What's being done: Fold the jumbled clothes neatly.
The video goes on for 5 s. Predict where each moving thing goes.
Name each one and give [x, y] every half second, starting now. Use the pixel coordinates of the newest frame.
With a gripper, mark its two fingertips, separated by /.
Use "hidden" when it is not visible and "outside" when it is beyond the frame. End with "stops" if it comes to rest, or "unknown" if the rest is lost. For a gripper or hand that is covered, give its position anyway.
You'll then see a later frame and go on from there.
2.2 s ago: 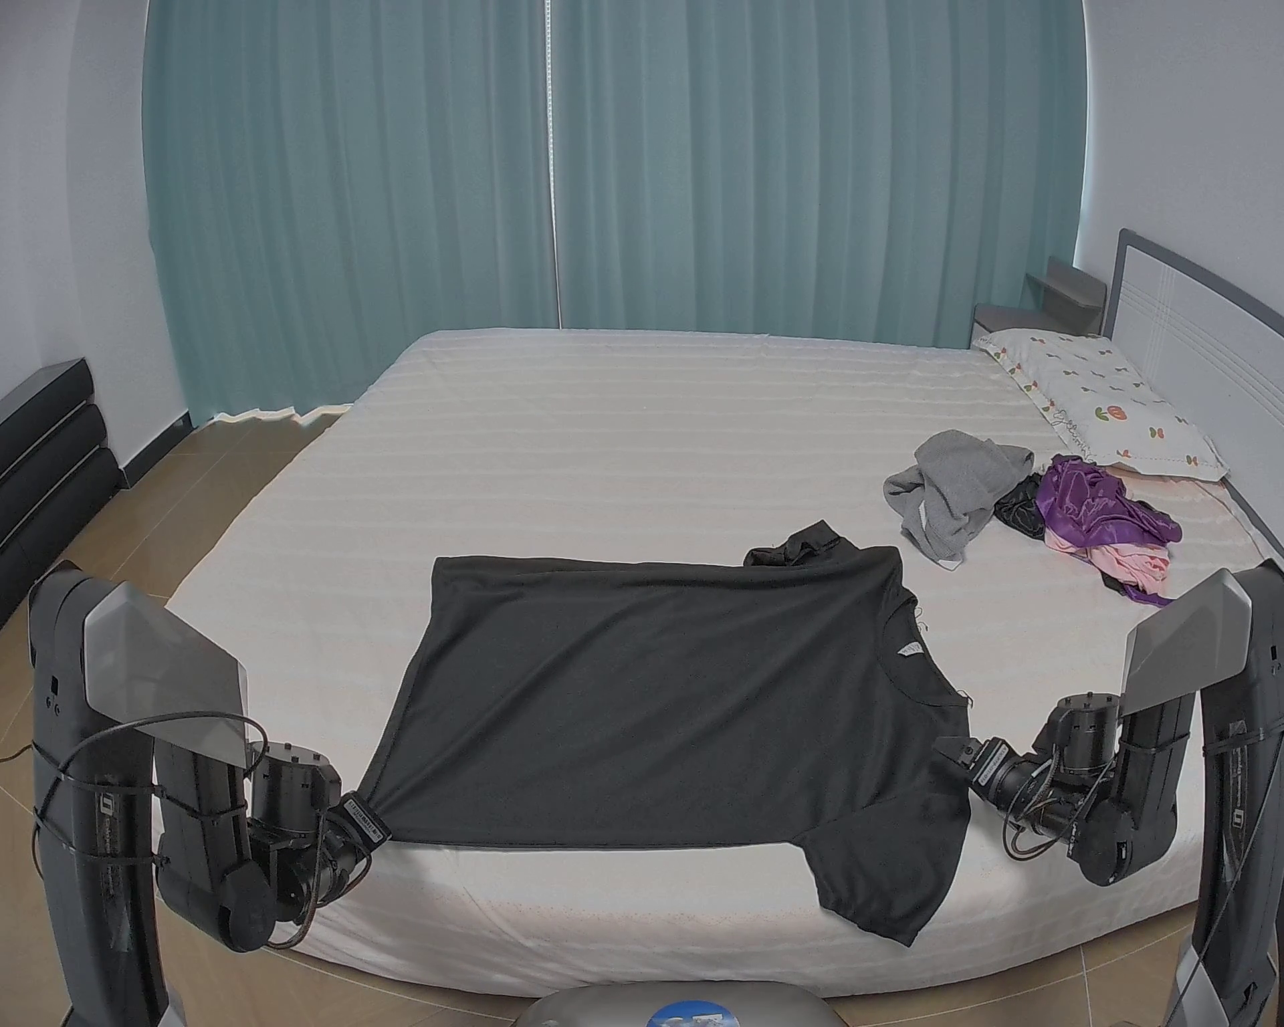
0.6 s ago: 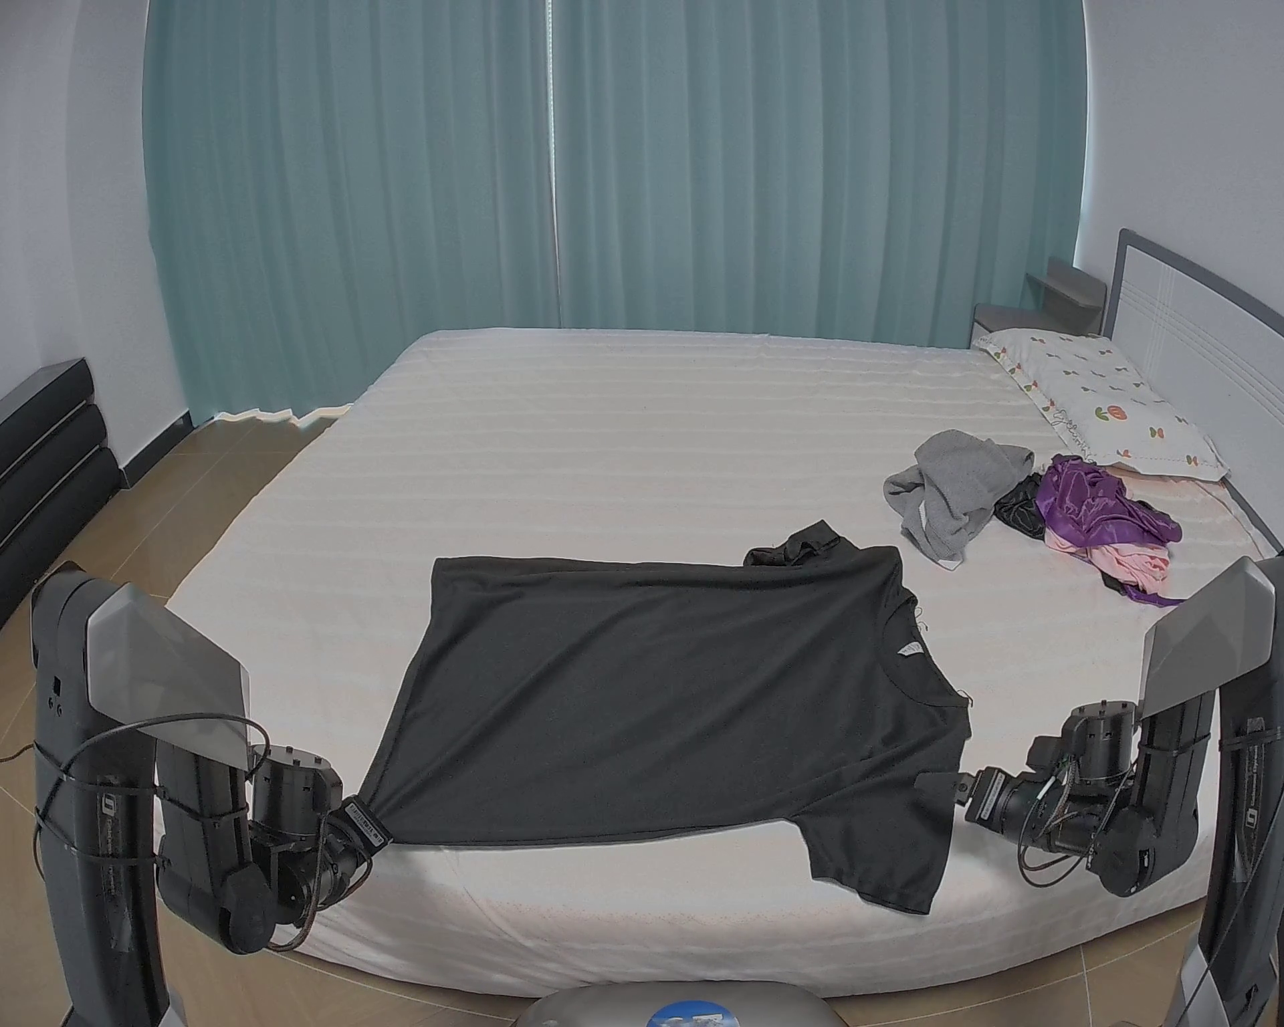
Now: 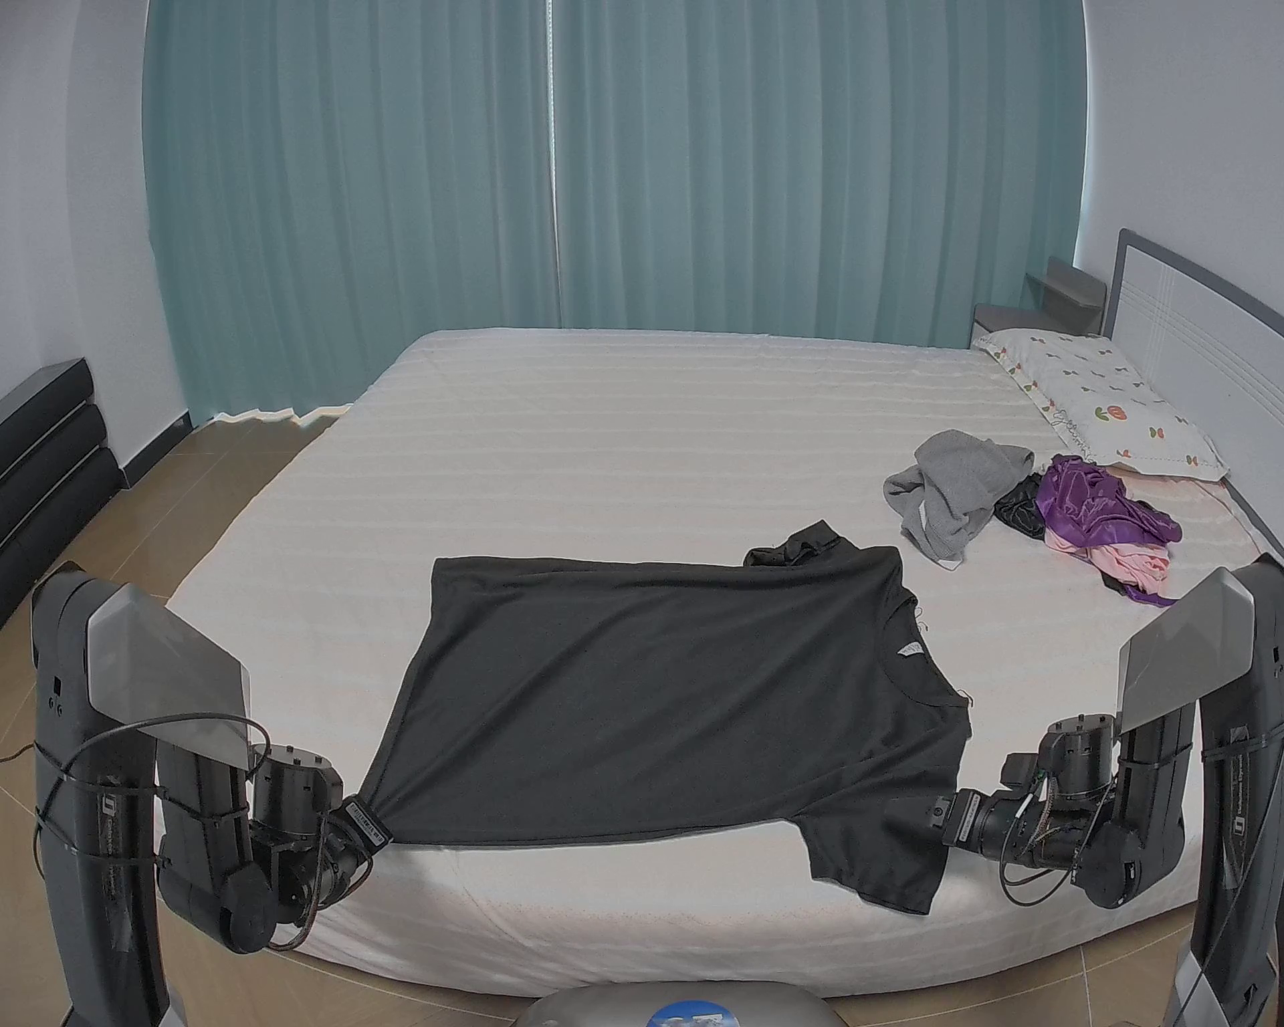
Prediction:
black T-shirt: [686, 708] [689, 712] [690, 721] [690, 733] [691, 757] [692, 786] [692, 789] [692, 773] [690, 752] stops
robot's left gripper: [360, 829]/[364, 826] [360, 831]/[364, 828] [359, 832]/[363, 829] [351, 866]/[355, 864] [343, 895]/[347, 894] [332, 928]/[337, 927] [320, 938]/[326, 938] [320, 856]/[325, 855] [310, 819]/[315, 817] [322, 808]/[327, 806] [335, 794]/[340, 793]
robot's right gripper: [891, 806]/[944, 827] [928, 822]/[931, 823] [966, 832]/[968, 833] [976, 876]/[979, 877] [993, 906]/[996, 907] [1016, 931]/[1019, 931] [1032, 940]/[1035, 940] [1039, 867]/[1043, 867] [1035, 827]/[1038, 827] [1020, 797]/[1024, 798] [1009, 777]/[1013, 778]

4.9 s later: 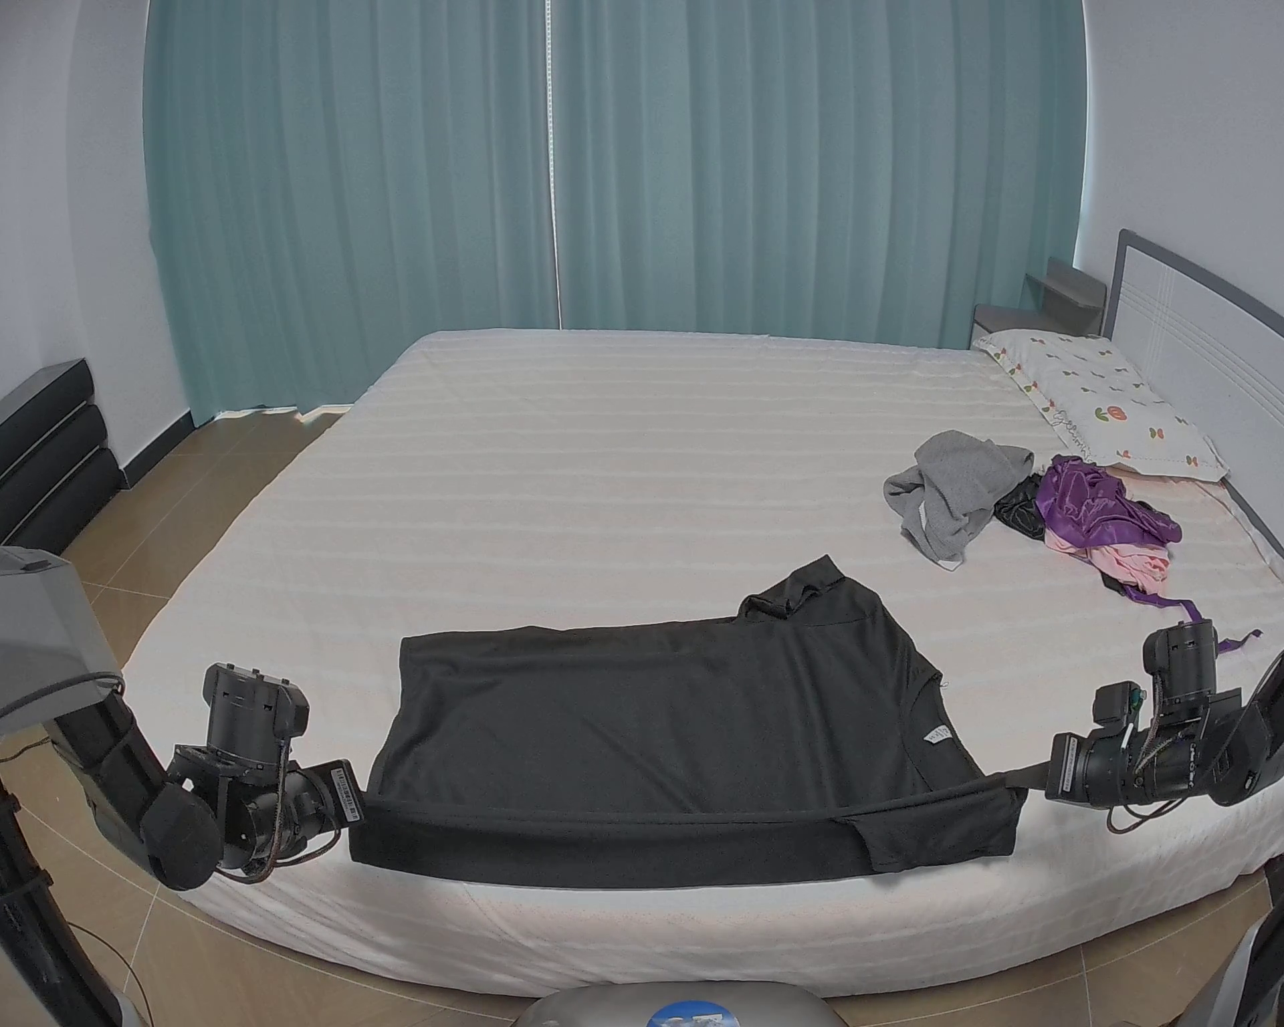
black T-shirt: [688, 750] [686, 750] [686, 750] [686, 750] [686, 750] [686, 750] [680, 751] [664, 756] [664, 781] [664, 795] [664, 796]
robot's left gripper: [332, 793]/[337, 792] [347, 783]/[352, 782] [365, 783]/[371, 781] [336, 794]/[407, 775] [308, 785]/[387, 754] [295, 818]/[362, 765] [305, 821]/[373, 770] [309, 814]/[372, 755] [311, 815]/[374, 756] [355, 869]/[424, 817] [364, 839]/[433, 789]
robot's right gripper: [1011, 780]/[1015, 781] [995, 771]/[998, 772] [976, 771]/[979, 772] [965, 778]/[977, 781] [956, 755]/[1010, 785] [974, 744]/[1016, 793] [964, 762]/[1006, 812] [962, 772]/[1004, 822] stops

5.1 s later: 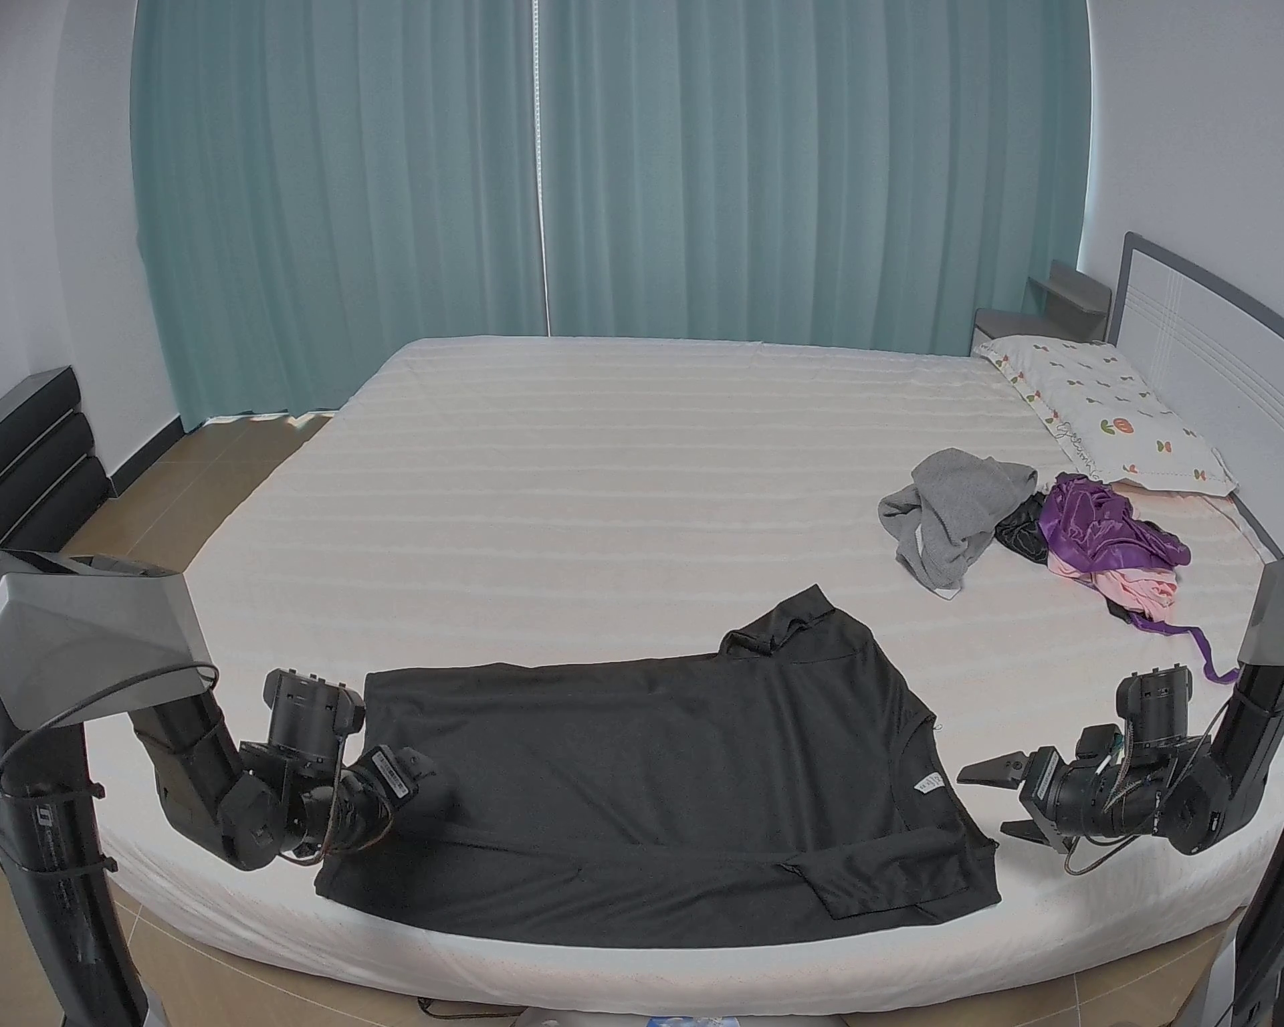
black T-shirt: [664, 796] [664, 796] [664, 796] [664, 796] [664, 796] [664, 796] [664, 796] [664, 796] [664, 766] stops
robot's left gripper: [362, 822]/[429, 771] [311, 770]/[364, 708] [343, 793]/[408, 747] [345, 811]/[419, 778] [373, 811]/[386, 806] [361, 817]/[365, 815] [356, 822]/[360, 820] [350, 797]/[354, 795] [350, 787]/[353, 785] [324, 805]/[383, 771] [320, 806]/[388, 766]
robot's right gripper: [962, 777]/[1004, 826] [961, 782]/[1003, 831] [959, 785]/[1002, 834] [957, 787]/[1000, 835] [953, 785]/[997, 830] [908, 786]/[961, 817] [902, 797]/[963, 815] [910, 843]/[967, 875] [890, 845]/[948, 877] [874, 820]/[929, 864] [875, 813]/[930, 858]

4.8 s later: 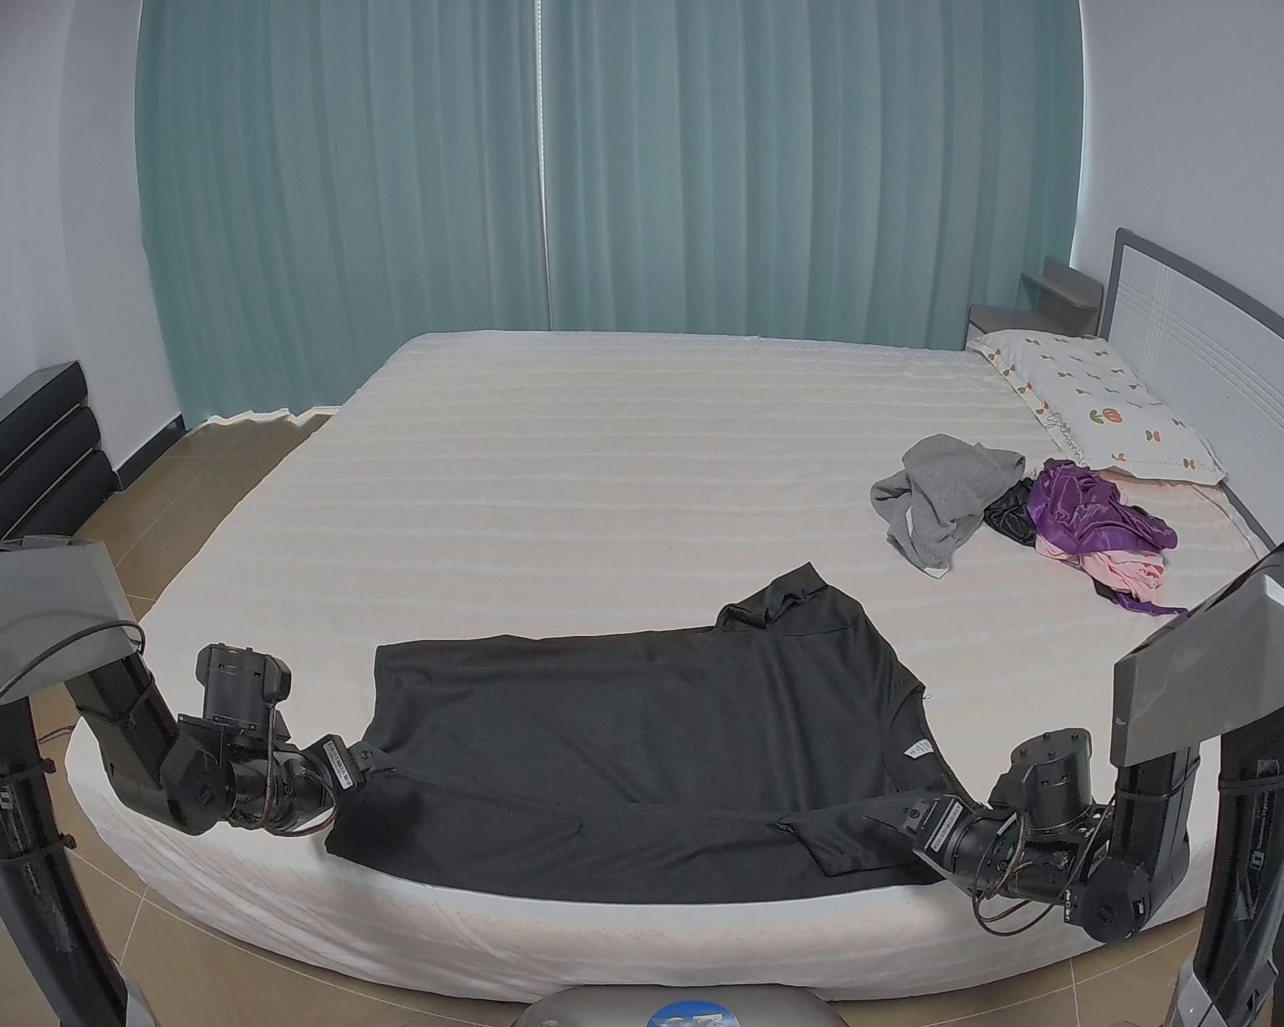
black T-shirt: [664, 760] [664, 760] [664, 760] [664, 760] [664, 760] [664, 760] [664, 760] [664, 766] [664, 786] [664, 796] [664, 796]
robot's left gripper: [320, 807]/[389, 766] [319, 808]/[388, 767] [320, 811]/[389, 771] [322, 813]/[391, 773] [323, 810]/[392, 770] [324, 813]/[392, 773] [330, 811]/[395, 766] [327, 789]/[389, 738] [329, 786]/[391, 735] [352, 794]/[422, 754] [352, 810]/[423, 773]
robot's right gripper: [873, 811]/[927, 857] [877, 819]/[933, 864] [902, 840]/[914, 849] [908, 833]/[911, 836] [905, 838]/[913, 845] [899, 800]/[956, 844] [903, 756]/[956, 799] [902, 760]/[958, 797] [909, 764]/[965, 800] [919, 760]/[974, 798] [920, 767]/[975, 804]

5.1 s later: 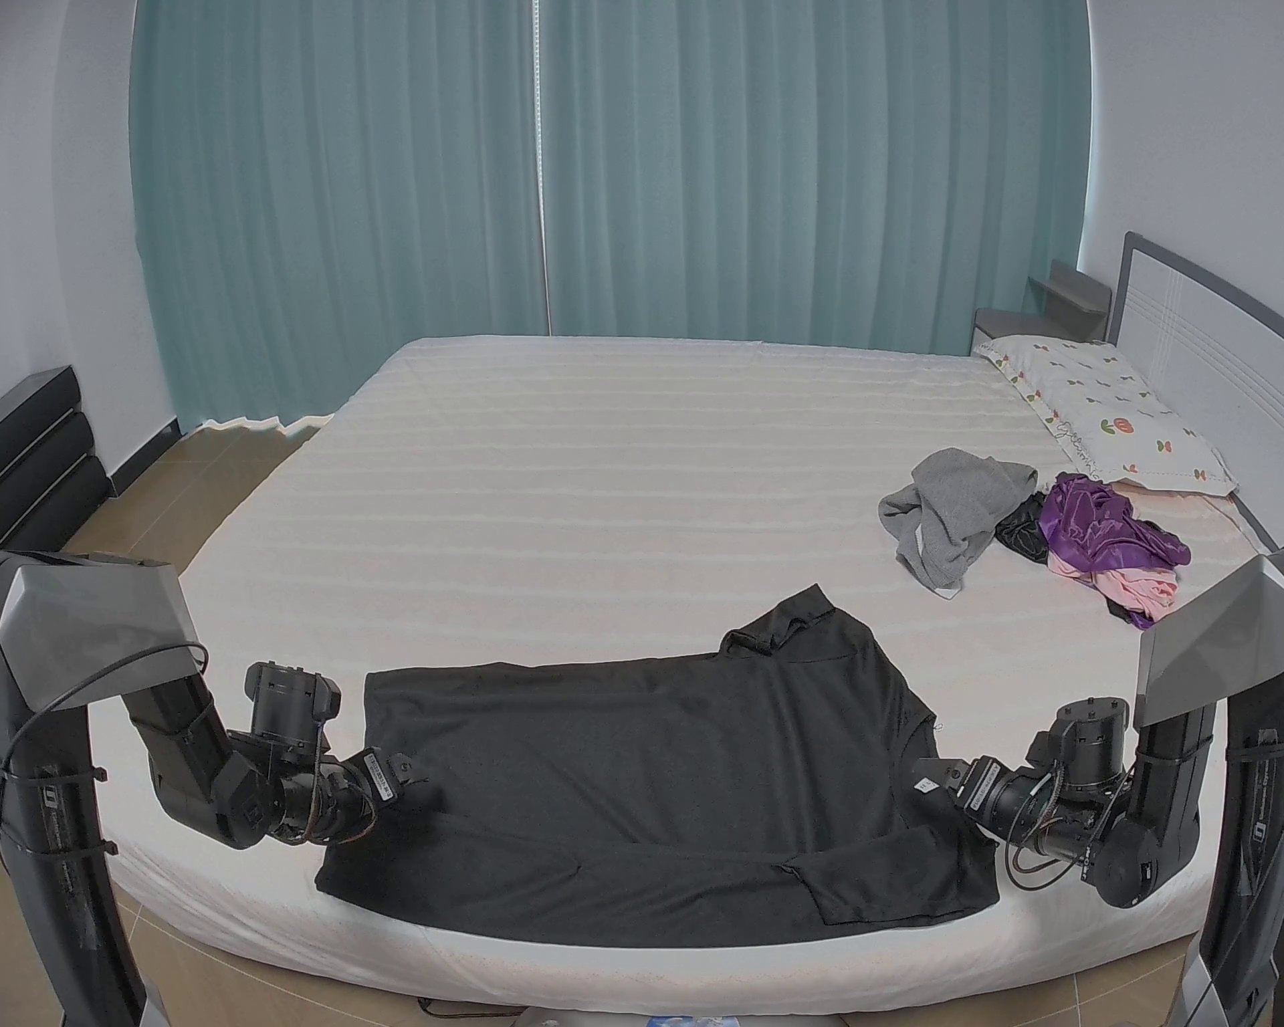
robot's left gripper: [352, 812]/[423, 776] [373, 799]/[377, 797] [363, 795]/[367, 793] [363, 792]/[367, 790] [361, 785]/[365, 783] [331, 793]/[335, 791] [315, 823]/[319, 821] [312, 841]/[316, 839] [332, 817]/[336, 815] [354, 815]/[357, 813] [347, 824]/[378, 810]
robot's right gripper: [920, 767]/[974, 804] [914, 774]/[970, 811] [908, 783]/[963, 808] [904, 818]/[947, 826] [941, 835]/[944, 836] [970, 804]/[973, 806] [981, 787]/[984, 788] [994, 800]/[997, 801] [970, 785]/[973, 787] [947, 787]/[950, 789] [915, 787]/[953, 804]

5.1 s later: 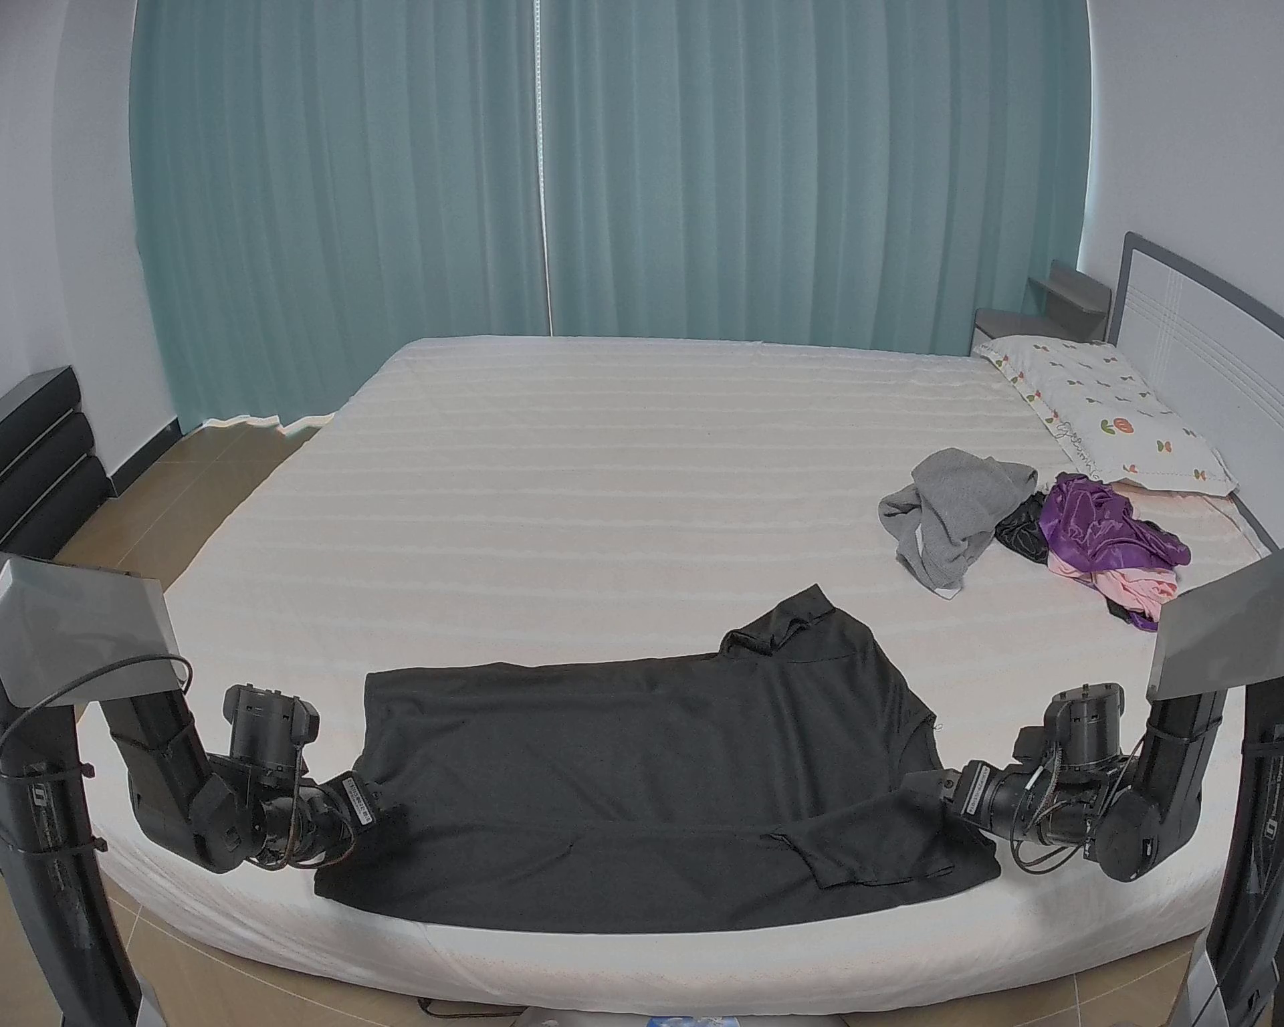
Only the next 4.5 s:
robot's left gripper: [334, 831]/[392, 802] [291, 782]/[359, 739] [244, 735]/[303, 684] [198, 720]/[200, 667] [191, 708]/[213, 675] [235, 742]/[275, 708] [283, 761]/[331, 718] [299, 788]/[349, 744] [287, 750]/[337, 701] [302, 691]/[356, 641]
robot's right gripper: [906, 782]/[960, 807] [915, 756]/[967, 794] [930, 751]/[978, 788] [933, 761]/[982, 796] [932, 764]/[981, 800] [931, 767]/[981, 802] [929, 772]/[979, 807] stops

